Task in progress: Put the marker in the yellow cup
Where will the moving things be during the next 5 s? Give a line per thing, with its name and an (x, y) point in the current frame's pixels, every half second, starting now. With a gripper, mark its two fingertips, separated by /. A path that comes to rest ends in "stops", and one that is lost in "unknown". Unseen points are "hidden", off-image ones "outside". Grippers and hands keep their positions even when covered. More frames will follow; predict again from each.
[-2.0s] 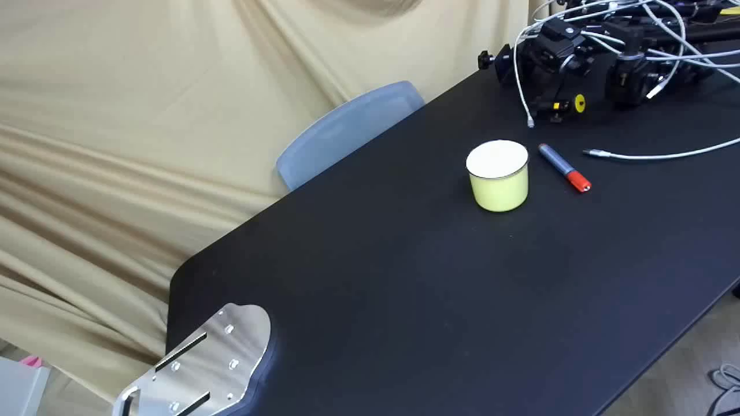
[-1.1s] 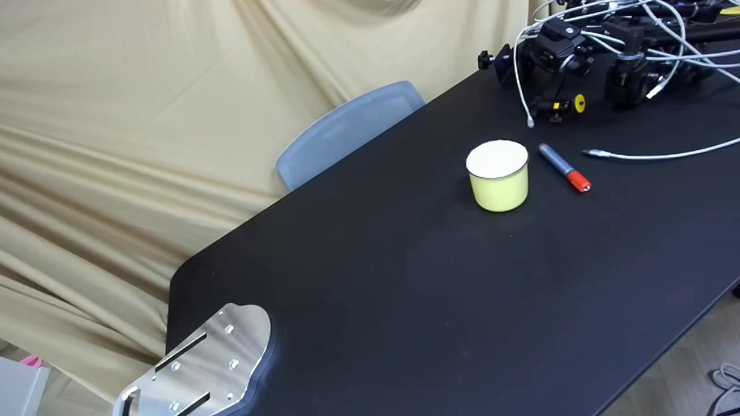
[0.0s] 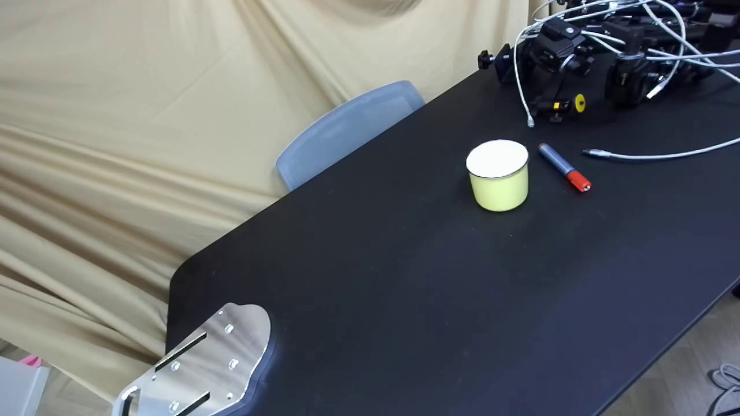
gray marker with red cap: (564, 168) (564, 168) (564, 168) (564, 168) (564, 168) (564, 168) (565, 167) (564, 162) (569, 146) (578, 126) (576, 123)
black robot gripper: outside (697, 79)/(739, 49) (656, 106)/(709, 72) (606, 140)/(664, 103) (571, 161)/(622, 129) (555, 171)/(601, 145) (560, 174)/(582, 161) (561, 169)/(573, 161) (568, 153)/(575, 144) (578, 133)/(581, 123) (577, 131)/(576, 120)

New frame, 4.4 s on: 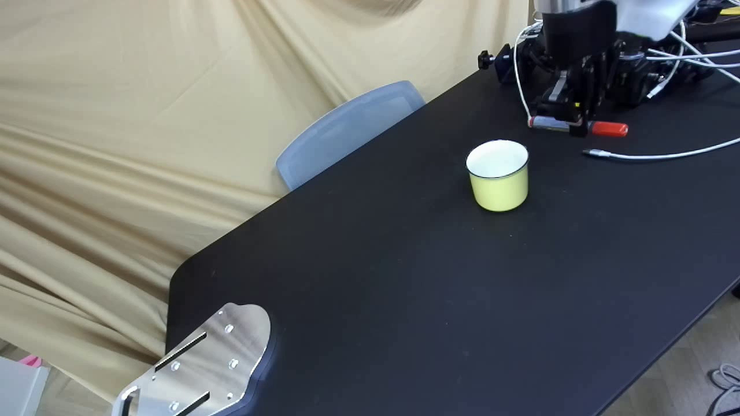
gray marker with red cap: (578, 126) (576, 124) (574, 122) (571, 121) (566, 122) (560, 124) (555, 126) (550, 128) (549, 129) (549, 135) (546, 129)
black robot gripper: (578, 134)/(582, 124) (577, 131)/(577, 121) (576, 128)/(573, 118) (574, 126)/(568, 116) (568, 128)/(561, 118) (562, 130)/(555, 120) (557, 132)/(549, 122) (552, 134)/(544, 125) (552, 135)/(544, 126) (552, 139)/(544, 130) (550, 133)/(541, 124)

